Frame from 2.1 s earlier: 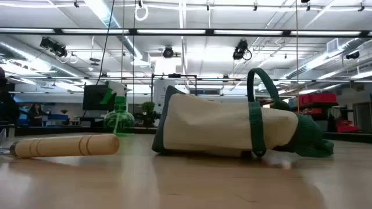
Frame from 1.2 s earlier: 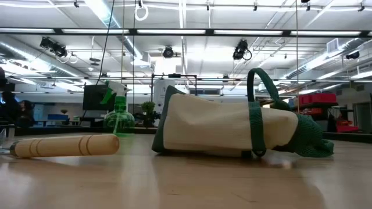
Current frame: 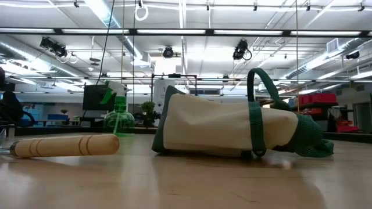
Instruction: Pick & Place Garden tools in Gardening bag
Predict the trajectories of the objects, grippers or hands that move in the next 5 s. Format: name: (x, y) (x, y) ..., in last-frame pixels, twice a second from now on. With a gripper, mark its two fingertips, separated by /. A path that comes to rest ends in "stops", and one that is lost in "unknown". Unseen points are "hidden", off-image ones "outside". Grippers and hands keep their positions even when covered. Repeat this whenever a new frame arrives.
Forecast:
beige and green gardening bag: (239, 124) (239, 124) (239, 124) (239, 124) (239, 124) (239, 124) (239, 124) (235, 124) (225, 125) (229, 120) (247, 111)
robot's left gripper: outside outside (232, 13)/(230, 11) (246, 48)/(245, 54) (255, 42)/(249, 54) (262, 64)/(255, 82) (268, 64)/(261, 81) (270, 70)/(263, 85) (269, 84)/(264, 95) (264, 86)/(263, 87) (268, 59)/(268, 59)

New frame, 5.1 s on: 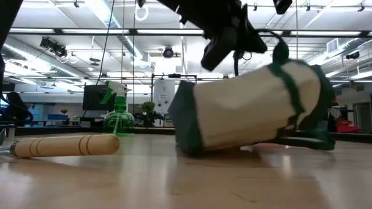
beige and green gardening bag: (252, 109) (268, 89) (267, 84) (267, 81) (262, 79) stops
robot's left gripper: (266, 47)/(266, 47) (259, 23)/(259, 23) (256, 10)/(256, 10) (245, 3)/(245, 3) outside outside stops
robot's right gripper: outside outside outside (270, 4)/(269, 7) (259, 4)/(258, 8) outside outside outside outside/(258, 16) (262, 8)/(259, 35) (252, 35)/(252, 57)

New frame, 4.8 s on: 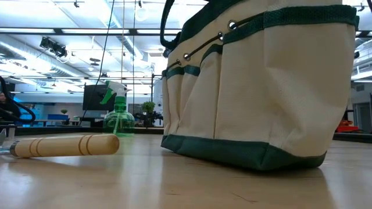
beige and green gardening bag: (260, 81) (263, 82) (263, 82) (262, 82) (262, 83) (262, 85) (263, 88) (264, 89) (264, 88) (267, 87) (268, 87)
robot's left gripper: outside outside (217, 5)/(216, 6) (213, 4)/(212, 5) (209, 6)/(209, 7) (209, 6)/(208, 6) (206, 8)/(206, 9) (205, 13)/(204, 13) (211, 8)/(210, 8) (213, 5)/(208, 13) (211, 1)/(206, 14)
robot's right gripper: (257, 29)/(256, 53) (254, 40)/(254, 50) (260, 48)/(260, 48) (270, 61)/(270, 61) (276, 73)/(276, 73) (274, 75)/(274, 75) (279, 80)/(279, 80) (277, 81)/(277, 81) (278, 80)/(279, 81) (278, 79)/(278, 80) (275, 77)/(276, 79)

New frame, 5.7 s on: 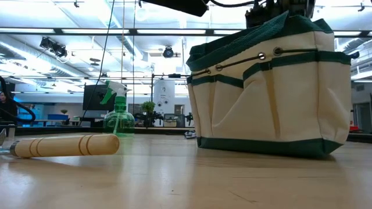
robot's right gripper: (274, 67)/(277, 77) (269, 43)/(271, 56) (265, 55)/(268, 64) (266, 71)/(271, 75) (266, 93)/(277, 95) (259, 112)/(276, 111) (256, 113)/(275, 114) (263, 127)/(285, 128) (264, 137)/(285, 140) (265, 137)/(284, 140) (272, 138)/(275, 138)

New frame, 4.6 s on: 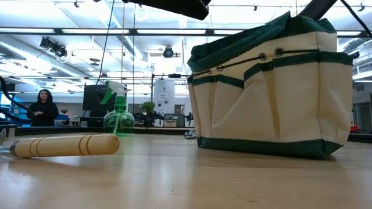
red and black gloves: hidden hidden hidden (244, 41) (251, 25) (264, 8) (268, 6) (270, 7) (271, 8) (270, 9) (261, 15)
robot's right gripper: (266, 138)/(283, 140) (271, 138)/(274, 138) (259, 120)/(262, 121) (248, 70)/(250, 72) (243, 31)/(244, 35) (257, 6)/(257, 12) (261, 0)/(260, 8) (263, 4)/(263, 11) (262, 6)/(262, 17) (263, 4)/(262, 18) outside/(260, 26)

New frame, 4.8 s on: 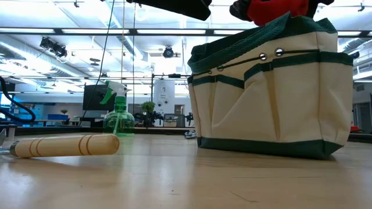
red and black gloves: (270, 9) (247, 24) hidden hidden hidden hidden hidden hidden hidden hidden hidden
robot's left gripper: (211, 6)/(210, 18) (211, 5)/(210, 18) (211, 6)/(210, 18) (202, 1)/(204, 17) outside (147, 35)/(155, 37) (143, 46)/(152, 49) (124, 70)/(131, 76) (115, 85)/(124, 90) (115, 99)/(127, 100) (114, 100)/(127, 101)
robot's right gripper: (262, 0)/(261, 23) outside/(259, 30) outside/(257, 32) outside/(248, 29) outside/(249, 30) outside/(249, 29) outside/(250, 29) outside/(251, 25) outside/(252, 24) stops

